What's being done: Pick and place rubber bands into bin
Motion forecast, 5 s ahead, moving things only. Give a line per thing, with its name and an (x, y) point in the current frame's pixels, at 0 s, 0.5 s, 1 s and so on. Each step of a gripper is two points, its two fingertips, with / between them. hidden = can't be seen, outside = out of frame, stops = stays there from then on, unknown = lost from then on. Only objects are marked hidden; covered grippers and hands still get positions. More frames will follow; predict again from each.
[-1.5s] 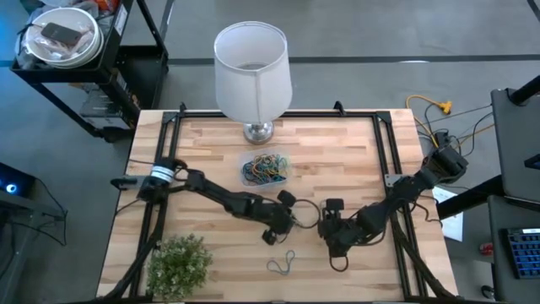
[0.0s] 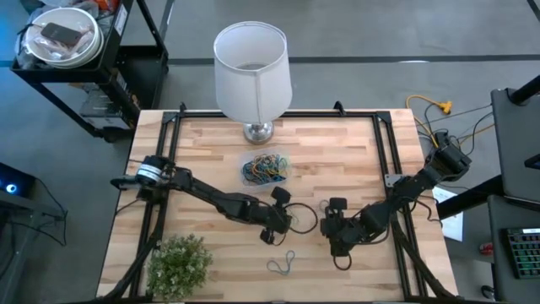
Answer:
dark green rubber band: (327, 211) (327, 211) (327, 211) (327, 211) (327, 211) hidden hidden hidden (314, 215) (304, 211) (286, 187)
yellow rubber band: (292, 221) (283, 202) (274, 182) (266, 163) stops
robot's left gripper: (291, 217)/(291, 217) (275, 184)/(275, 184) (251, 166)/(251, 166) (252, 165)/(252, 165) (252, 162)/(255, 168) (254, 166)/(256, 173) stops
robot's right gripper: (324, 228)/(324, 224) (324, 227)/(324, 224) (323, 226)/(323, 223) (321, 226)/(321, 223) (322, 226)/(322, 223) (328, 218)/(329, 215) (323, 211)/(324, 207) (325, 213)/(327, 208) (316, 221)/(316, 221) (300, 210)/(300, 210) (282, 185)/(282, 185)

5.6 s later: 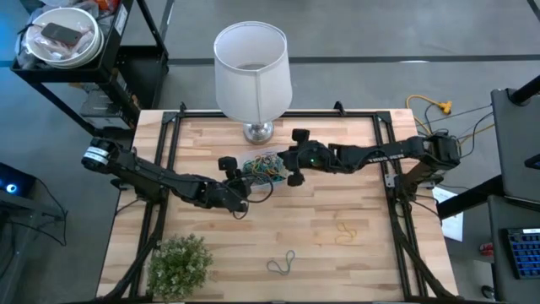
green rubber band: (282, 264) (282, 264) (282, 264) (282, 264) (282, 264) (282, 264) (282, 264) (282, 264) (281, 264) (280, 263) (281, 253)
robot's left gripper: (251, 171)/(253, 179) (251, 171)/(253, 179) (255, 186)/(255, 195) (269, 209)/(266, 218) (289, 223)/(285, 230) (292, 237)/(287, 244) (296, 251)/(290, 258) (298, 253)/(292, 259) (294, 247)/(289, 253) (290, 249)/(290, 249) (295, 232)/(295, 232)
robot's right gripper: (278, 155)/(278, 155) (278, 159)/(278, 159) (276, 167)/(276, 160) (289, 176)/(289, 168) (320, 192)/(319, 185) (330, 197)/(329, 190) stops

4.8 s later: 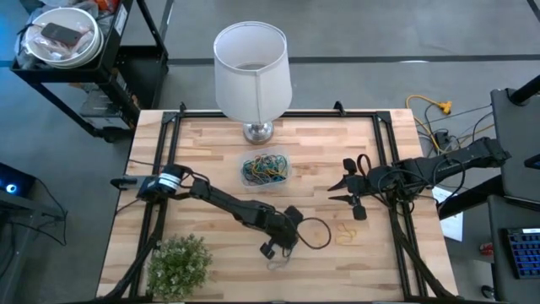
green rubber band: (279, 261) (283, 245) hidden (270, 171) (264, 168) stops
robot's left gripper: (293, 241)/(293, 241) (292, 218)/(292, 218) (281, 186)/(281, 186) (266, 157)/(266, 157) (258, 158)/(258, 158) (257, 156)/(257, 161) (247, 162)/(247, 167) (234, 172)/(234, 178) (231, 173)/(232, 180) (232, 183)/(231, 190) (219, 188)/(218, 194)
robot's right gripper: (329, 198)/(328, 192) (328, 198)/(327, 193) (328, 198)/(327, 193) (328, 198)/(327, 193) (328, 198)/(327, 193) (328, 198)/(327, 193) (335, 210)/(334, 206) (339, 218)/(339, 214) (339, 226)/(339, 223) (343, 225)/(343, 223) (346, 225)/(346, 224)

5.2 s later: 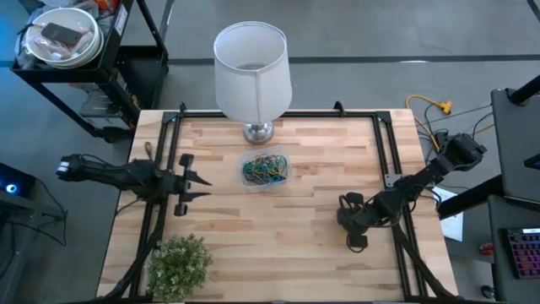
yellow rubber band: (346, 234) hidden hidden (284, 183) (274, 175) (260, 168) (260, 169) (259, 172) stops
robot's left gripper: (213, 186)/(212, 193) (208, 184)/(207, 191) (207, 184)/(207, 190) (207, 184)/(207, 191) (208, 184)/(207, 191) (208, 184)/(207, 191) (209, 185)/(208, 191) (209, 185)/(208, 191) (211, 173)/(212, 179) (214, 177)/(214, 183) (214, 179)/(214, 185)
robot's right gripper: (346, 225)/(346, 223) (341, 220)/(341, 220) (318, 211)/(318, 211) (291, 191)/(291, 191) (272, 165)/(272, 165) (258, 158)/(258, 158) (259, 156)/(259, 156) (261, 161)/(261, 156) (285, 169)/(283, 162) (322, 169)/(321, 163) (332, 181)/(330, 175)

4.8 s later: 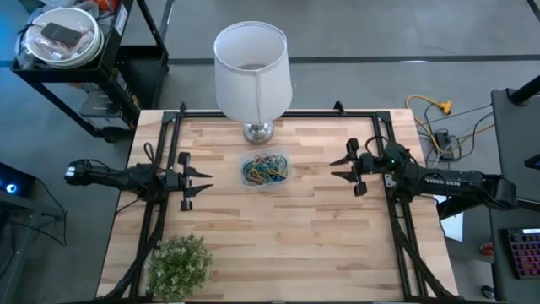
robot's right gripper: (330, 171)/(329, 164) (333, 192)/(331, 185) (344, 189)/(343, 183) (347, 191)/(346, 185) (348, 191)/(346, 185) (347, 190)/(346, 185) (342, 183)/(341, 178) stops

